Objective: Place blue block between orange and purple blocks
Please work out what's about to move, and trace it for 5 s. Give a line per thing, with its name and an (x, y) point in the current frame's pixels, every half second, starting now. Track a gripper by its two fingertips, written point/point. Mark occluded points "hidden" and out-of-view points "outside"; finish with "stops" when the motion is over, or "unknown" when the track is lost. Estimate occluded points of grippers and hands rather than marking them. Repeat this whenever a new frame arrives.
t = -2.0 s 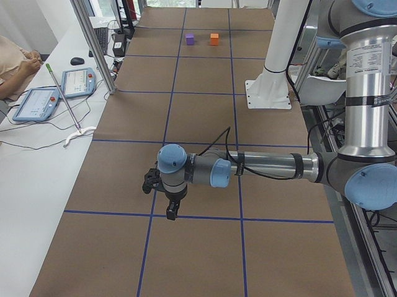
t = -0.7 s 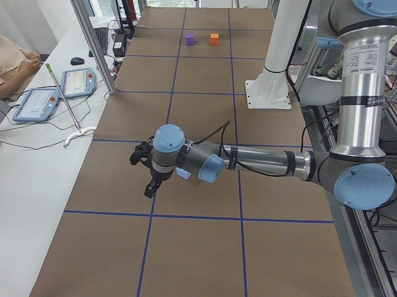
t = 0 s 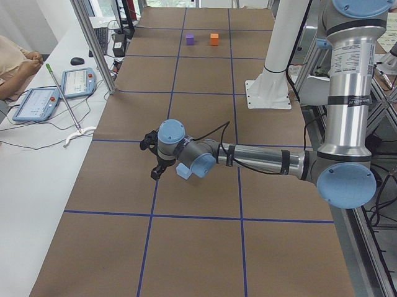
light blue block: (184, 171) (185, 171) (186, 171) (186, 169) (185, 158) (187, 139) (193, 105) (196, 90) stops
robot's left gripper: (157, 177)/(171, 163) (172, 171)/(182, 158) (178, 172)/(189, 160) (182, 176)/(192, 164) (184, 172)/(191, 164) (183, 142)/(188, 134) (195, 104)/(198, 97) (197, 93)/(198, 86) (197, 93)/(199, 84) (192, 88)/(194, 78) (177, 97)/(183, 87)
robot's right gripper: (192, 3)/outside (192, 3)/outside (192, 4)/outside (193, 4)/outside (193, 4)/outside (193, 4)/outside (193, 4)/outside (191, 6)/(189, 1) (190, 8)/(188, 3) (184, 14)/(183, 9) (182, 31)/(183, 26)

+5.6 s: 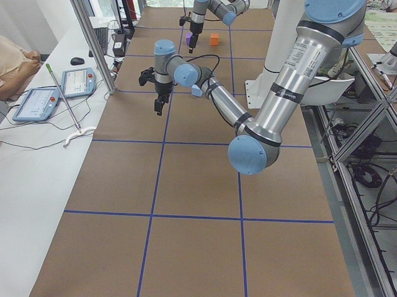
light blue block: (198, 90) (198, 90) (198, 90) (198, 90) (198, 90) (197, 84) (193, 67) (189, 50) (190, 40) (194, 38) (199, 36)
robot's left gripper: (159, 115)/(166, 104) (150, 155)/(163, 142) (147, 190)/(163, 174) (150, 195)/(166, 178) (150, 195)/(166, 179) (151, 196)/(167, 180) (161, 209)/(174, 190) (169, 220)/(176, 198) stops
robot's right gripper: (190, 54)/(193, 49) (198, 69)/(201, 63) (199, 85)/(202, 77) (196, 92)/(200, 83) (195, 95)/(198, 86) (194, 94)/(197, 88) (186, 81)/(188, 76) (181, 54)/(183, 50) (189, 42)/(190, 38) (195, 38)/(195, 34) (199, 38)/(200, 35)

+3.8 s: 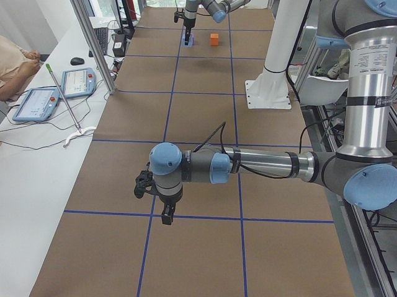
light blue block: (187, 41) (192, 39) (197, 37) (201, 35) (200, 39) stops
robot's right gripper: (185, 47)/(186, 42) (193, 39)/(193, 34) (198, 38)/(198, 34) (199, 40)/(200, 36) (198, 44)/(199, 39) (199, 45)/(199, 39) (198, 40)/(198, 34) (195, 19)/(193, 13) (198, 5)/outside stops

